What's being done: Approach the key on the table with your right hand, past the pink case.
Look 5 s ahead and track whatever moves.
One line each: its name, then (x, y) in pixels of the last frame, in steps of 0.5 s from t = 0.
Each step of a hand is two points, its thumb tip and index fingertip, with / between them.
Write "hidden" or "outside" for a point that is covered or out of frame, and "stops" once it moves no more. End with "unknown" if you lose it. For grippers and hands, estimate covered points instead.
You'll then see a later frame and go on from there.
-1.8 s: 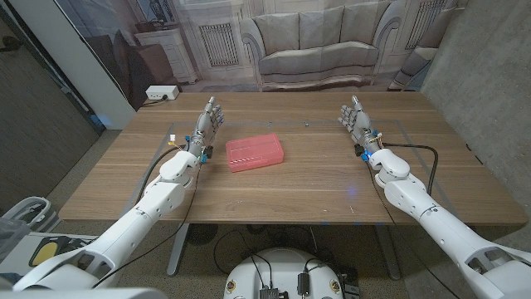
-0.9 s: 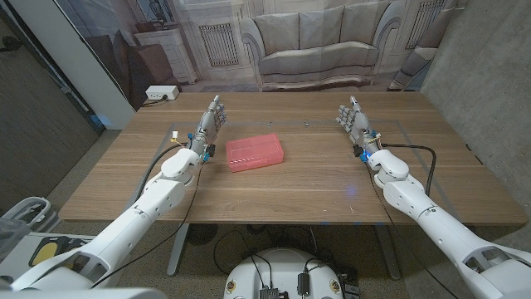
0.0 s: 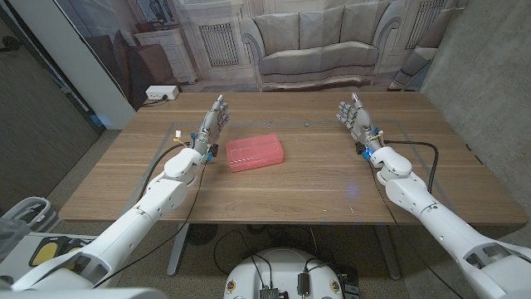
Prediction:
right robot hand: (353, 93)/(342, 103) (355, 90)/(343, 100) (357, 87)/(345, 96) (360, 85)/(348, 94) (363, 83)/(351, 92) (366, 81)/(354, 91) (368, 80)/(358, 88) (371, 79)/(362, 86) (374, 78)/(367, 85) (371, 79)/(368, 84) (368, 80)/(370, 84)

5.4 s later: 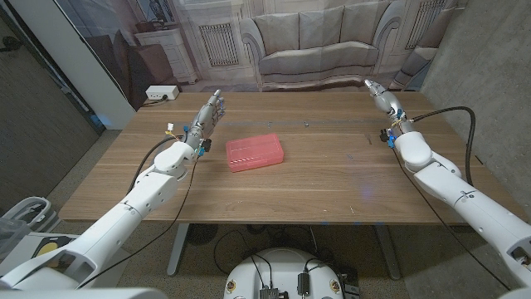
left robot hand: (219, 91)/(222, 99) (218, 91)/(222, 99) (216, 91)/(221, 99) (215, 91)/(219, 99) (213, 91)/(217, 99) (211, 91)/(216, 99) (208, 92)/(213, 99) (206, 93)/(211, 99) stops
right robot hand: (366, 81)/(371, 83) (361, 83)/(369, 82) (357, 87)/(367, 82) (353, 90)/(365, 84) (351, 93)/(363, 86) (348, 96)/(362, 87) (346, 98)/(362, 90) (346, 102)/(362, 93) (346, 105)/(362, 97) (346, 108)/(363, 100) (347, 111)/(363, 104)

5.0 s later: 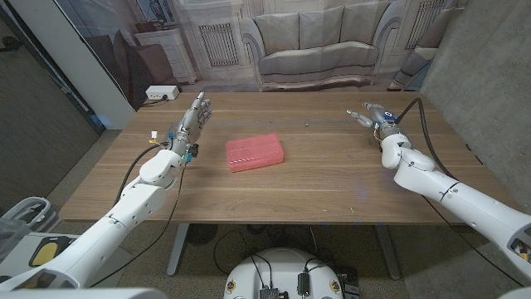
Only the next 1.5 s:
right robot hand: (347, 111)/(363, 104) (346, 115)/(363, 109) (346, 120)/(363, 114) (345, 122)/(363, 117)

